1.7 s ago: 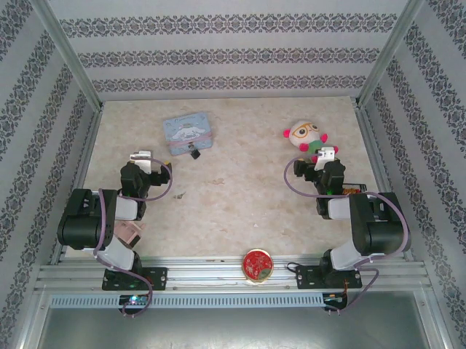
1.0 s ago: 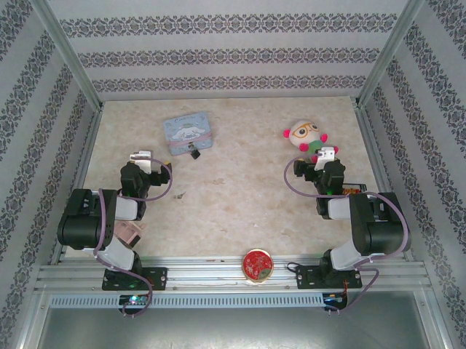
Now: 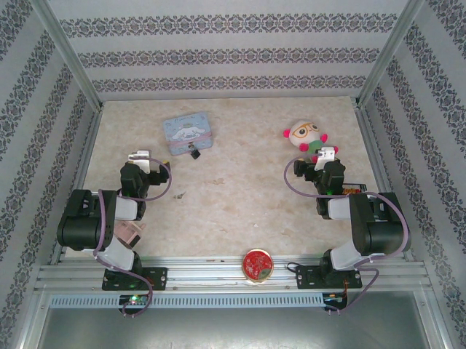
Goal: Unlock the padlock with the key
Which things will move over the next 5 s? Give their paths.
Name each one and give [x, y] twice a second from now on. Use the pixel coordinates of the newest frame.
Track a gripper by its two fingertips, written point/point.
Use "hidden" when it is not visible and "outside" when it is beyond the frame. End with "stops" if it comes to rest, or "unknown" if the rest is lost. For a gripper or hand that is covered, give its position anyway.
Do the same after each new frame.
light blue tin box: [188, 134] [188, 134] [188, 134] [189, 134] [199, 136] [216, 150] [226, 162] [226, 161] stops
small black padlock: [195, 153] [195, 153] [195, 153] [195, 153] [199, 156] [213, 168] [223, 180] [227, 183] stops
robot's left gripper: [140, 161]/[164, 162] [127, 147]/[153, 143] [141, 131]/[161, 121] [159, 131]/[172, 123] [176, 130]/[184, 126] [196, 135]/[201, 132] [206, 159]/[211, 157] [201, 163]/[213, 158] [198, 160]/[212, 155] [177, 165]/[195, 161] [176, 192]/[188, 192]
robot's right gripper: [301, 158]/[325, 158] [308, 148]/[334, 151] [267, 129]/[292, 131] [223, 123]/[242, 127] [210, 125]/[222, 128] [228, 143]/[237, 146] [243, 161]/[252, 164] [236, 151]/[246, 154] [234, 149]/[250, 151] [250, 145]/[276, 147] [263, 153]/[290, 156]

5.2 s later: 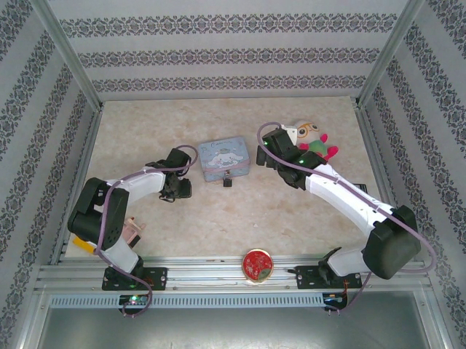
robot's left gripper: [178, 194]/[187, 194] [187, 203]/[192, 202] [179, 196]/[198, 191] [139, 188]/[159, 172] [130, 182]/[147, 164] [130, 182]/[148, 163] [131, 181]/[148, 163] [132, 182]/[148, 164] [134, 177]/[151, 159] [150, 162]/[166, 149] [201, 144]/[214, 144]
robot's right gripper: [265, 152]/[293, 155] [267, 156]/[294, 158] [249, 168]/[276, 168] [204, 195]/[218, 190] [185, 206]/[193, 202] [190, 202]/[199, 199] [188, 204]/[196, 202] [192, 204]/[192, 204] [207, 203]/[207, 203] [226, 182]/[226, 181] [239, 173]/[239, 173]

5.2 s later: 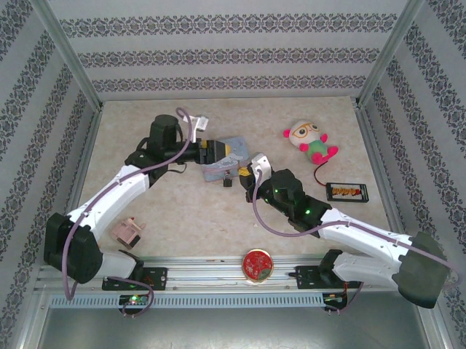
small metal key: [240, 167] [240, 167] [239, 168] [238, 168] [238, 168] [236, 163] [237, 161] [236, 160] [235, 159] stops
robot's left gripper: [219, 148]/[229, 150] [235, 161]/[241, 163] [239, 162]/[242, 163] [240, 162]/[243, 162] [240, 163]/[240, 163] [234, 160]/[234, 160] [236, 159]/[236, 159] [236, 155]/[236, 155] [234, 153]/[234, 153] stops
robot's right gripper: [240, 172]/[240, 171] [240, 172]/[240, 171] [239, 172]/[239, 172] [238, 173]/[238, 173] [238, 173]/[238, 173] [240, 169]/[257, 161] [239, 164]/[245, 160] [234, 165]/[237, 162] [234, 162]/[236, 160] [233, 161]/[234, 159] [231, 160]/[232, 158]

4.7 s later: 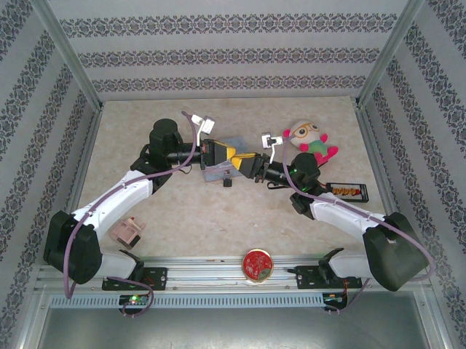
small metal key: [234, 158] [232, 157] [232, 156] [239, 161] [256, 179] [263, 192] [258, 194] [257, 193] [256, 191] stops
robot's left gripper: [235, 151]/[235, 151] [233, 150]/[233, 150] [232, 149]/[232, 149] [218, 140]/[228, 144] [203, 163]/[224, 165] [218, 186]/[237, 188] [220, 177]/[236, 178] [219, 178]/[233, 178] [219, 175]/[232, 176] [219, 174]/[231, 173] [221, 171]/[228, 171]
robot's right gripper: [233, 160]/[234, 158] [231, 160]/[231, 158] [231, 159]/[231, 159] [238, 163]/[238, 163] [263, 180]/[263, 180] [264, 201]/[265, 201] [260, 197]/[260, 197] [259, 196]/[260, 196] [257, 192]/[257, 193] stops

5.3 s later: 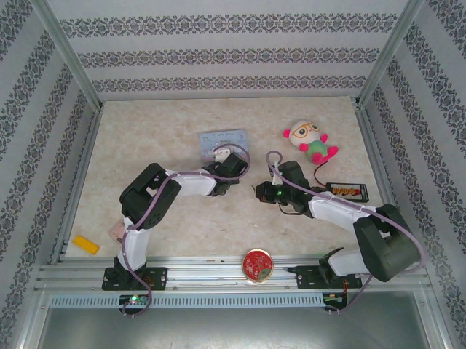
small metal key: [253, 190] [253, 193] [250, 194] [247, 193] [244, 190] stops
robot's left gripper: [222, 172]/[229, 171] [229, 175]/[236, 173] [235, 179]/[241, 177] stops
robot's right gripper: [255, 192]/[256, 192] [255, 197]/[255, 197] [253, 198]/[253, 198] [246, 196]/[247, 196] [246, 193]/[246, 193] stops

